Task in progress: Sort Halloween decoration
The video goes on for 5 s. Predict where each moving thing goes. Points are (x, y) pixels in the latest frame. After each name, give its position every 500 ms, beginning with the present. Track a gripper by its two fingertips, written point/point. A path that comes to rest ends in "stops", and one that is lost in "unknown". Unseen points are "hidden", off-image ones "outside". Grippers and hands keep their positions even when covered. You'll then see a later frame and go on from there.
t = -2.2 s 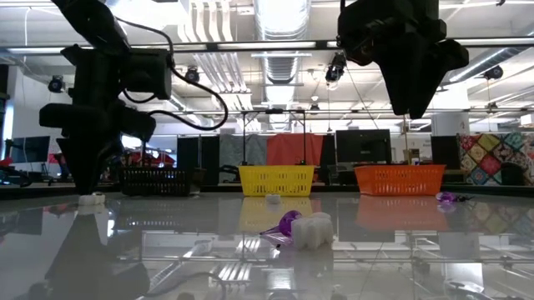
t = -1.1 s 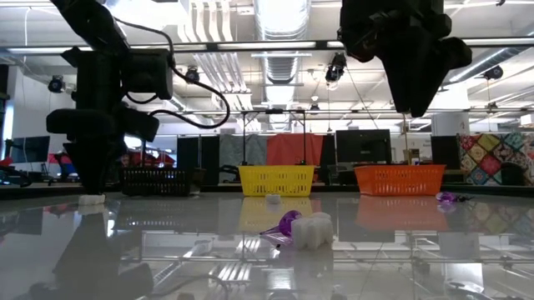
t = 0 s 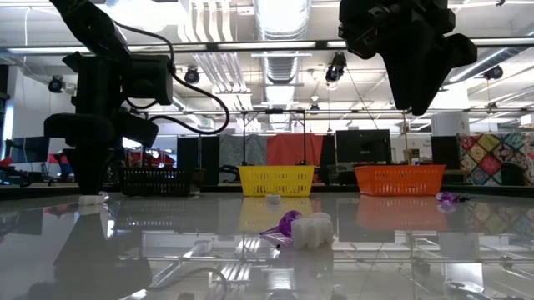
small purple decoration: (98, 196) (116, 171) (132, 164) (147, 162) hidden hidden hidden hidden hidden hidden hidden
robot's left gripper: (84, 204)/(84, 204) (105, 174)/(105, 174) (137, 157)/(137, 157) (144, 162)/(144, 162) (144, 172)/(147, 172) (145, 145)/(149, 142) (147, 90)/(149, 86) (133, 65)/(134, 59) (130, 60)/(131, 53) stops
robot's right gripper: (404, 100)/(418, 106) (402, 101)/(415, 107) (400, 102)/(414, 108) (385, 107)/(399, 112) (385, 107)/(399, 112) (377, 109)/(391, 112) (374, 111)/(389, 114) (315, 97)/(336, 105) (292, 129)/(313, 136) (266, 175)/(288, 180) (267, 207)/(287, 209)

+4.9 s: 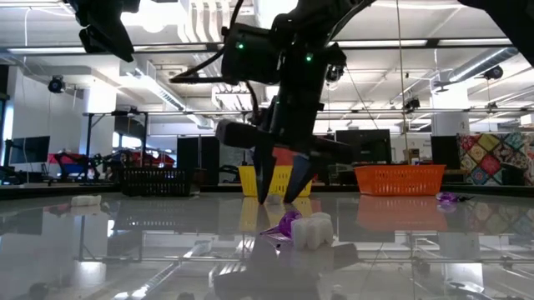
white plastic vampire fangs: (273, 198) (272, 198) (305, 168) (350, 131) (375, 135) (393, 152) hidden hidden hidden hidden hidden
robot's left gripper: (129, 60)/(130, 53) (129, 61)/(130, 54) (128, 59)/(129, 52) (127, 59)/(128, 52) (121, 61)/(121, 53) (121, 61)/(121, 54) (120, 61)/(121, 53) (118, 61)/(119, 53) (114, 56)/(115, 47) (112, 56)/(112, 46) (111, 56)/(110, 47)
robot's right gripper: (265, 203)/(288, 205) (275, 207)/(276, 207) (303, 167)/(304, 167) (349, 123)/(350, 123) (388, 135)/(388, 135) (400, 155)/(402, 154) (392, 155)/(398, 153) (396, 149)/(405, 145) (401, 106)/(410, 104) (424, 65)/(438, 66) (518, 60)/outside

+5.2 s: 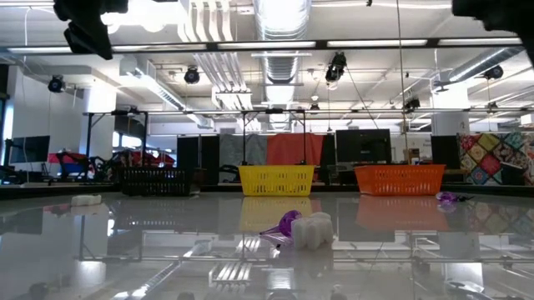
small black decoration: hidden hidden hidden hidden hidden hidden hidden hidden (309, 113) (307, 122) (306, 129)
robot's left gripper: (108, 57)/(107, 48) (106, 58)/(105, 49) (107, 58)/(106, 49) (116, 55)/(116, 46) (118, 55)/(119, 45) (118, 56)/(119, 47) (113, 54)/(114, 45) (112, 54)/(111, 45) (115, 62)/(114, 56) stops
robot's right gripper: outside outside outside outside outside outside outside (483, 133)/(483, 133) (322, 106)/(322, 106) (307, 121)/(307, 121) (305, 131)/(305, 131)

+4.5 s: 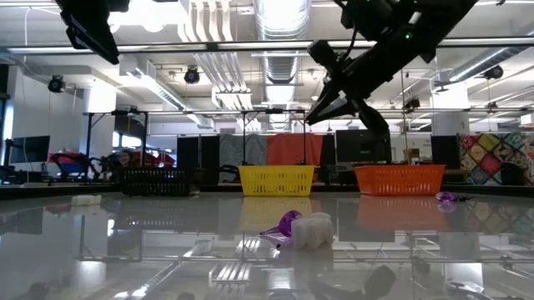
small black decoration: (307, 122) (306, 129) (290, 146) hidden hidden hidden hidden hidden hidden hidden hidden
robot's left gripper: (115, 63)/(115, 57) (114, 63)/(115, 57) (115, 64)/(116, 58) (115, 65)/(117, 59) (117, 69)/(120, 63) (118, 87)/(120, 80) (99, 107)/(101, 100) (85, 113)/(84, 106) (77, 131)/(75, 124) (82, 156)/(83, 150) (78, 185)/(80, 180)
robot's right gripper: (307, 121)/(307, 121) (305, 131)/(305, 131) (290, 147)/(290, 147) (294, 161)/(296, 163) (289, 141)/(296, 147) (310, 127)/(316, 133) (351, 122)/(357, 128) (368, 93)/(374, 101) (402, 93)/(407, 97) (420, 107)/(425, 108) (417, 98)/(424, 100)

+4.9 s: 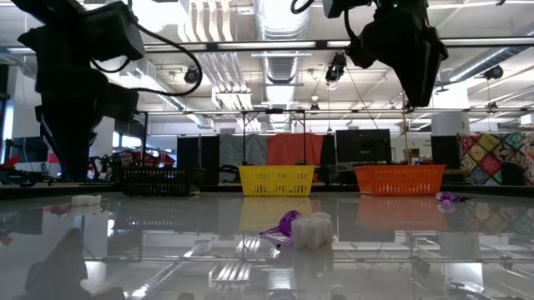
white plastic vampire fangs: (86, 200) (90, 200) (94, 200) (128, 176) (185, 132) (213, 103) (240, 74) (260, 53) (263, 49) (265, 45) (268, 51)
robot's left gripper: (79, 176)/(80, 171) (76, 205)/(79, 202) (82, 204)/(81, 204) (113, 180)/(113, 180) (181, 133)/(181, 133) (216, 104)/(216, 104) (245, 78)/(245, 78) (260, 49)/(260, 49) (261, 44)/(261, 44) (261, 47)/(261, 47) (259, 52)/(260, 47)
robot's right gripper: (418, 100)/(425, 103) (412, 90)/(419, 93) (410, 84)/(418, 88) (410, 84)/(418, 88) (397, 85)/(405, 88) (317, 70)/(327, 79) (265, 41)/(275, 54) (264, 41)/(273, 53) (258, 41)/(267, 52) (258, 49)/(259, 50) (263, 52)/(263, 53)

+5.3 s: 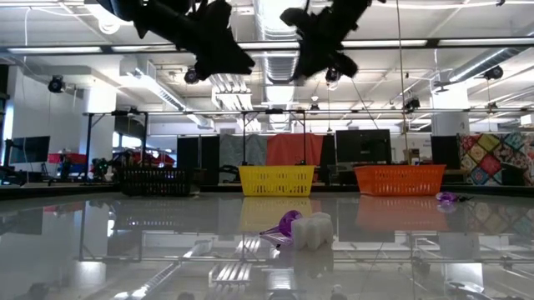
white plastic vampire fangs: (297, 81) (367, 119) (398, 146) (407, 159) hidden hidden hidden hidden hidden hidden hidden
robot's left gripper: (251, 69)/(254, 62) (236, 89)/(239, 83) (229, 97)/(232, 93) (226, 100)/(229, 96) (215, 104)/(216, 97) (192, 111)/(193, 103) (167, 119)/(166, 112) (145, 109)/(142, 101) (126, 77)/(119, 66) (56, 101)/(46, 90) (33, 111)/(22, 99)
robot's right gripper: (293, 82)/(294, 82) (366, 121)/(366, 121) (401, 150)/(402, 150) (409, 163)/(412, 161) (395, 152)/(402, 150) (408, 142)/(416, 143) (422, 141)/(433, 141) (402, 134)/(418, 136) (330, 105)/(352, 121) (310, 115)/(333, 134) (298, 100)/(318, 125)

